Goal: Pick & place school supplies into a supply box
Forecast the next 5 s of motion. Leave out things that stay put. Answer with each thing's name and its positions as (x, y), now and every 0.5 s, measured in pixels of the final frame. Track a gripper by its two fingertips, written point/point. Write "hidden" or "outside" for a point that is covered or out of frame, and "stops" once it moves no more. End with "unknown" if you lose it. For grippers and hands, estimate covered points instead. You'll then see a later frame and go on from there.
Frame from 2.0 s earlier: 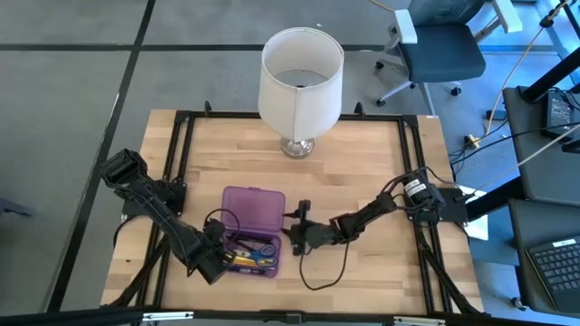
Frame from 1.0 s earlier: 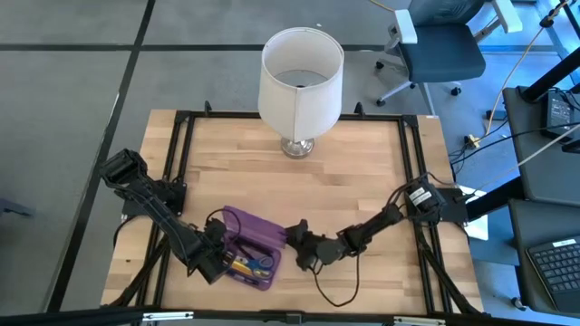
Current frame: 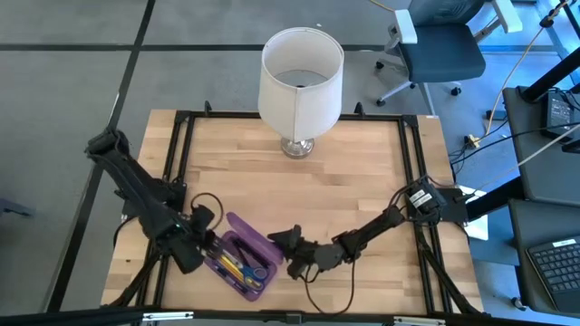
purple plastic supply box: (243, 256) (242, 260) (241, 264) (242, 265) (245, 266) (247, 268) (248, 268) (248, 269) (246, 267) (246, 257) (243, 254)
robot's left gripper: (216, 237)/(218, 239) (213, 224)/(214, 225) (213, 232)/(214, 233) (207, 239)/(208, 240) (204, 252)/(206, 253) (208, 253)/(209, 254) (210, 251)/(211, 252) (208, 255)/(210, 256) (212, 262)/(214, 263) (212, 260)/(213, 261) (210, 251)/(211, 252)
robot's right gripper: (269, 243)/(268, 236) (262, 260)/(261, 251) (261, 283)/(260, 266) (269, 287)/(268, 271) (280, 294)/(279, 280) (284, 295)/(283, 281) (282, 302)/(280, 288) (279, 292)/(279, 278) (278, 271)/(280, 259) (281, 258)/(284, 246) (288, 253)/(291, 241)

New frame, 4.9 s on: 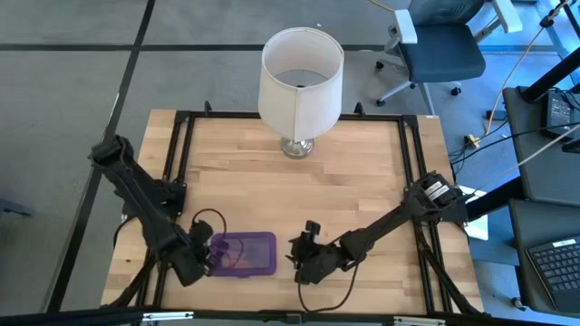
robot's left gripper: (204, 255)/(205, 256) (237, 248)/(237, 250) (241, 257)/(242, 259) (241, 257)/(241, 259) (240, 257)/(241, 259) (239, 258)/(240, 260) (236, 242)/(236, 244) (226, 217)/(226, 219) (236, 191)/(236, 193) (228, 189)/(228, 191) (225, 183)/(225, 184)
robot's right gripper: (286, 256)/(289, 243) (289, 254)/(293, 242) (289, 256)/(293, 244) (289, 256)/(293, 244) (289, 256)/(293, 244) (289, 256)/(293, 244) (296, 253)/(300, 240) (326, 227)/(330, 215) (340, 197)/(343, 186) (351, 193)/(353, 182) (360, 188)/(361, 178)

